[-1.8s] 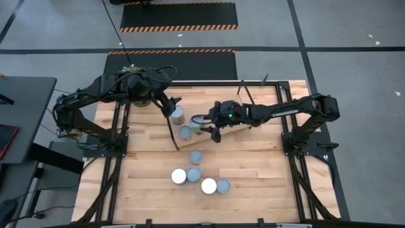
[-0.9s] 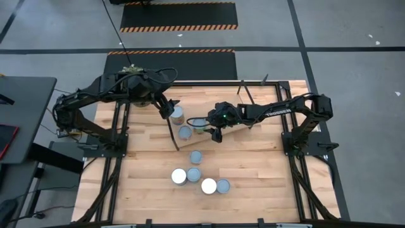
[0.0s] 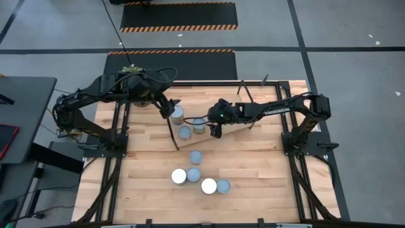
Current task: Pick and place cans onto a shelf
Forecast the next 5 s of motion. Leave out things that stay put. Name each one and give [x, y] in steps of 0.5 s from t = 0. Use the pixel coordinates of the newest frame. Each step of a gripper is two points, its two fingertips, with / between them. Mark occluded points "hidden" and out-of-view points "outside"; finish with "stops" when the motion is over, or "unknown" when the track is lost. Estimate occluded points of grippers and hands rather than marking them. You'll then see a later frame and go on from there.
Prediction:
green-label can: [199, 125] [197, 125] [197, 125] [197, 125] [197, 125] [197, 125] [197, 125] [197, 125] [197, 125] [197, 123] [195, 118]
short pale-label can: [196, 157] [196, 157] [196, 157] [196, 157] hidden [196, 157] [196, 157] [195, 156] [199, 150] [201, 139] [199, 131]
robot's left gripper: [171, 85]/[181, 100] [174, 91]/[182, 106] [172, 119]/[173, 138] [165, 135]/[166, 155] [160, 129]/[163, 148] [159, 128]/[163, 147] [158, 127]/[162, 146] stops
robot's right gripper: [207, 125]/[210, 114] [208, 125]/[211, 115] [202, 143]/[204, 130] [200, 157]/[204, 144] [191, 163]/[191, 148] [203, 163]/[201, 147] [200, 164]/[199, 148] [196, 163]/[195, 149] [198, 157]/[198, 145] [202, 142]/[202, 130] [201, 132]/[201, 120]

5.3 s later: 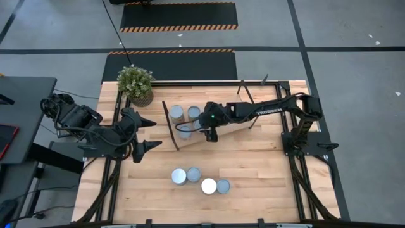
robot's left gripper: [157, 124]/[163, 142] [157, 124]/[163, 142] [157, 124]/[163, 142] [157, 124]/[163, 142] [156, 120]/[163, 138] [153, 107]/[163, 124] [152, 107]/[163, 124] [158, 131]/[163, 150] [158, 141]/[163, 160] [152, 146]/[156, 166] [151, 147]/[155, 166]
robot's right gripper: [200, 132]/[201, 120] [201, 138]/[201, 126] [202, 135]/[202, 121] [206, 133]/[207, 118] [213, 135]/[217, 122] [209, 152]/[214, 139] [203, 162]/[208, 148] [198, 164]/[202, 148] [196, 171]/[199, 155] [187, 179]/[190, 161] [203, 192]/[203, 173]

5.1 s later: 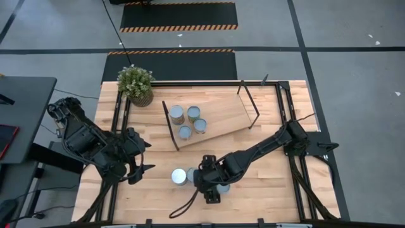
teal and red can: [194, 175] hidden [194, 175] [194, 175] [194, 173] [194, 165] [193, 159] [201, 150] [215, 132] [215, 119] [212, 125]
robot's left gripper: [151, 146]/[155, 166] [151, 146]/[156, 165] [151, 146]/[155, 165] [151, 146]/[155, 165] [151, 146]/[155, 165] [151, 146]/[155, 165] [151, 146]/[156, 165] [153, 137]/[160, 155] [156, 120]/[166, 137] [157, 111]/[169, 127] [156, 111]/[168, 126]
robot's right gripper: [203, 193]/[202, 173] [185, 183]/[186, 163] [190, 180]/[191, 162] [192, 183]/[192, 164] [194, 181]/[194, 164] [194, 170]/[196, 154] [191, 166]/[192, 152] [199, 159]/[200, 146] [215, 140]/[218, 128] [213, 119]/[217, 108] [211, 127]/[214, 116]

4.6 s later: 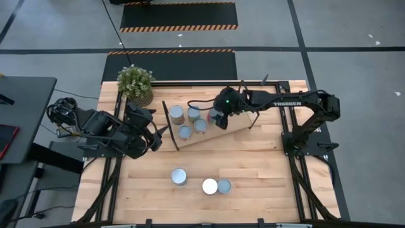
teal and red can: [214, 117] [211, 127] [214, 113] [212, 112] [210, 111] stops
robot's left gripper: [157, 111]/[169, 126] [156, 111]/[168, 126] [157, 113]/[168, 128] [157, 112]/[169, 126] [157, 112]/[169, 127] [158, 116]/[168, 132] [158, 119]/[168, 135] [161, 122]/[170, 138] [165, 126]/[172, 143] stops
robot's right gripper: [212, 118]/[216, 108] [211, 129]/[213, 118] [213, 114]/[216, 104] [205, 116]/[209, 105] [206, 116]/[209, 103] [211, 115]/[216, 101] [216, 127]/[219, 113] [207, 164]/[210, 150] [222, 189]/[223, 173] [220, 199]/[219, 181] [211, 198]/[209, 179]

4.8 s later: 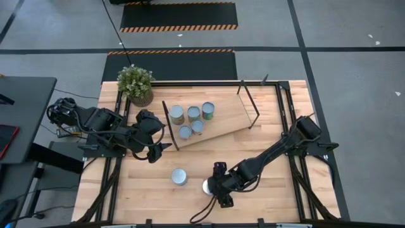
orange-label can: [210, 186] [209, 180] [210, 163] [220, 123] [230, 118] [229, 119] [229, 120] [230, 121] [230, 120] [228, 118] [226, 114]
robot's right gripper: [215, 198]/[213, 179] [206, 196]/[205, 178] [205, 167]/[208, 153] [216, 123]/[221, 112] [223, 121]/[229, 110] [223, 120]/[231, 108] [217, 129]/[223, 115] [232, 125]/[238, 111] [238, 123]/[242, 108] [232, 126]/[236, 112] [227, 118]/[232, 105]

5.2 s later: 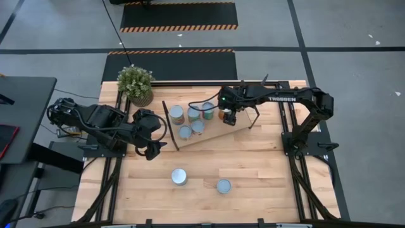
robot's left gripper: [160, 127]/[167, 143] [161, 125]/[168, 142] [161, 124]/[168, 140] [161, 124]/[168, 140] [159, 135]/[165, 152] [153, 147]/[159, 166] [154, 164]/[158, 183] [151, 174]/[157, 189] [156, 172]/[165, 183] [169, 165]/[177, 175] [168, 166]/[174, 178]
robot's right gripper: [226, 116]/[230, 102] [222, 108]/[227, 94] [229, 111]/[234, 97] [224, 114]/[229, 100] [207, 133]/[209, 117] [203, 156]/[205, 139] [197, 177]/[197, 159] [195, 179]/[195, 161] [195, 179]/[196, 161] [195, 178]/[196, 160] [198, 175]/[200, 158]

